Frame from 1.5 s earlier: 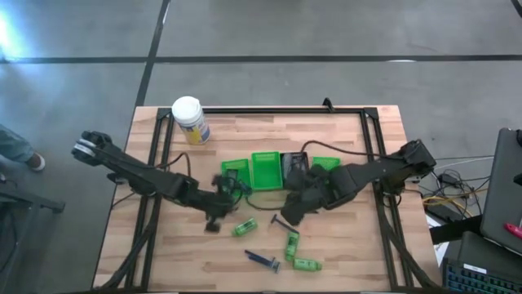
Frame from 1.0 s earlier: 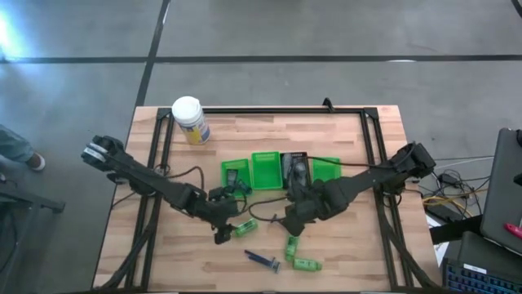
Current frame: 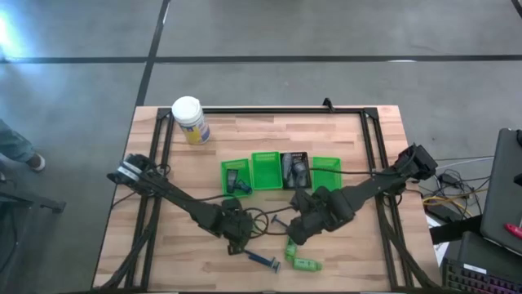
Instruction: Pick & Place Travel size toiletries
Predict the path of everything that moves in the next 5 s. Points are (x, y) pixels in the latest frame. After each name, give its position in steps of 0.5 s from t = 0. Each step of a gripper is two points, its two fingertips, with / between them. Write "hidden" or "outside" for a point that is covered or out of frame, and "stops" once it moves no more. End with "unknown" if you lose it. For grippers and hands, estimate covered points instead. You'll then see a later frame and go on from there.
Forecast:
small green bottle: (246, 228) (253, 204) (260, 181) (265, 167) (268, 169) (268, 170) (263, 174) stops
robot's left gripper: (243, 222)/(245, 235) (246, 213)/(245, 222) (257, 175)/(251, 180) (265, 169)/(259, 172) (268, 167)/(258, 171) (259, 149)/(253, 158) (245, 182)/(239, 191) (250, 184)/(245, 194) (252, 183)/(245, 196) (251, 186)/(245, 196) (251, 188)/(247, 194)
robot's right gripper: (294, 222)/(304, 208) (297, 218)/(308, 207) (307, 198)/(322, 190) (308, 200)/(323, 191) (310, 201)/(322, 193) (310, 201)/(322, 193) (310, 201)/(322, 193) (310, 203)/(321, 196) (308, 199)/(321, 191) stops

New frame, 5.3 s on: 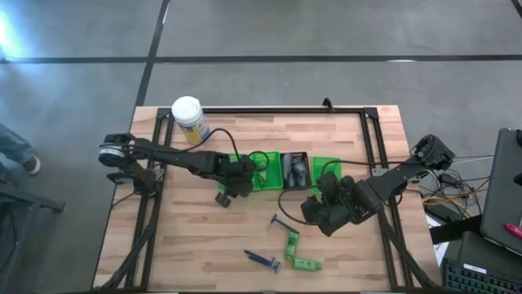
dark blue razor: (285, 224) (285, 224) (285, 224) (285, 224) (285, 224) hidden hidden hidden hidden hidden (332, 179)
robot's left gripper: (248, 184)/(244, 191) (245, 173)/(241, 179) (241, 170)/(237, 177) (243, 175)/(238, 186) (233, 216)/(226, 228) (213, 219)/(208, 232) (204, 207)/(200, 221) (199, 202)/(194, 215) (198, 196)/(194, 210) (209, 193)/(207, 207) (216, 190)/(215, 204)
robot's right gripper: (308, 198)/(320, 191) (309, 198)/(320, 191) (308, 198)/(320, 191) (308, 199)/(320, 191) (290, 229)/(298, 219) (275, 232)/(281, 222) (280, 228)/(285, 219) (283, 221)/(285, 218) (287, 203)/(288, 202) (331, 172)/(332, 172) (329, 171)/(338, 170)

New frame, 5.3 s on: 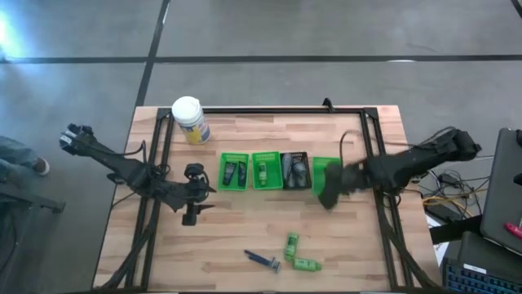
small green bottle: (308, 265) hidden hidden hidden (283, 220) (280, 217) (277, 215) (277, 216) (276, 212) (271, 192) (261, 166)
robot's left gripper: (216, 191)/(215, 205) (214, 194)/(212, 207) (213, 199)/(210, 212) (213, 199)/(210, 212) (219, 201)/(214, 214) (250, 198)/(244, 206) (267, 203)/(262, 209) (271, 210)/(267, 215) (270, 209)/(267, 212) (261, 187)/(260, 192) (254, 163)/(254, 167)
robot's right gripper: (322, 197)/(330, 189) (319, 264)/(322, 245) (310, 274)/(313, 256) (308, 270)/(310, 261) (295, 248)/(297, 242) (277, 222)/(279, 217) (276, 222)/(278, 217) (277, 222)/(278, 217) (276, 223)/(279, 215) (285, 194)/(294, 180) (301, 167)/(317, 155)

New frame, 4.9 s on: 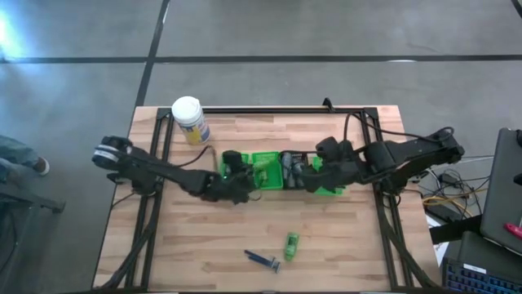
small green bottle: (260, 166) (264, 169) (268, 171) (272, 174) stops
small green bottle: (291, 247) (291, 247) (291, 247) (291, 247) (291, 247) (291, 247) (291, 248) (292, 248) (283, 199) (266, 154) (258, 151)
robot's left gripper: (253, 163)/(254, 168) (264, 160)/(265, 166) (265, 161)/(265, 168) (260, 169)/(259, 183) (233, 182)/(230, 197) (220, 180)/(218, 195) (218, 180)/(216, 195) (220, 181)/(217, 196) (228, 183)/(225, 198) (228, 163)/(233, 179) (244, 155)/(251, 169)
robot's right gripper: (301, 167)/(316, 155) (301, 171)/(315, 160) (302, 173)/(316, 161) (304, 183)/(318, 171) (304, 225)/(320, 220) (290, 238)/(308, 237) (286, 238)/(300, 238) (286, 239)/(296, 239) (275, 191)/(282, 193) (269, 139)/(275, 142) (263, 136)/(269, 138)

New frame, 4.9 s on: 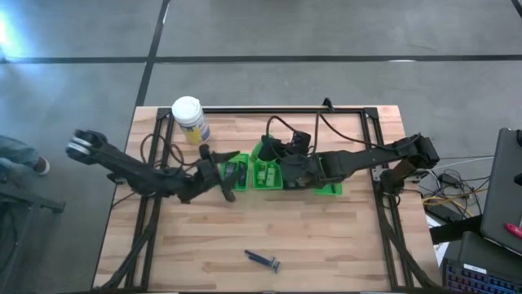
small green bottle: (258, 151) (257, 152) (256, 152) (256, 152) (255, 152) (264, 161) (268, 166) (267, 170) stops
robot's left gripper: (240, 152)/(248, 167) (249, 151)/(257, 164) (258, 153)/(264, 164) (258, 154)/(262, 160) (253, 154)/(257, 159) (259, 160)/(263, 164) (260, 163)/(263, 168) (263, 165)/(267, 172) (259, 180)/(259, 193) (231, 211)/(227, 224) (238, 239)/(231, 251)
robot's right gripper: (263, 136)/(269, 138) (263, 137)/(268, 139) (262, 139)/(267, 141) (261, 139)/(268, 141) (278, 126)/(292, 129) (283, 124)/(298, 128) (288, 133)/(304, 135) (289, 135)/(305, 136) (282, 156)/(299, 154) (290, 210)/(305, 202) (292, 233)/(309, 225)

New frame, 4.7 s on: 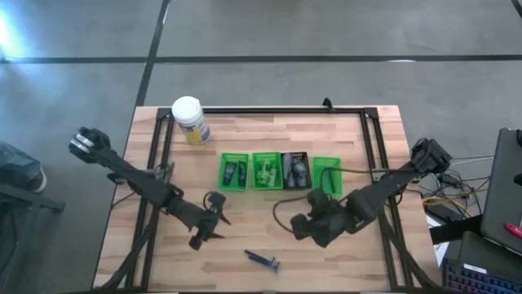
blue razor with silver head: (263, 261) (263, 261) (263, 261) (263, 261) (263, 261) (263, 262) (262, 260) (270, 239) (281, 189) (278, 152) (276, 154)
dark blue razor: (260, 258) (260, 258) (260, 258) (260, 258) (260, 258) (260, 260) (258, 270) (254, 278) stops
robot's left gripper: (231, 225)/(225, 237) (245, 246)/(238, 257) (234, 238)/(230, 246) (234, 234)/(230, 242) (246, 244)/(242, 251) (251, 250)/(246, 256) (249, 252)/(248, 254) (260, 236)/(260, 238) (270, 183)/(270, 184) (269, 168)/(268, 169) (267, 169)/(266, 170)
robot's right gripper: (292, 223)/(308, 216) (296, 235)/(312, 226) (306, 247)/(321, 237) (328, 267)/(344, 255) (325, 263)/(341, 252) (323, 261)/(339, 250) (324, 260)/(340, 249) (314, 255)/(330, 244) (303, 211)/(316, 201) (294, 171)/(310, 164) (277, 155)/(291, 151)

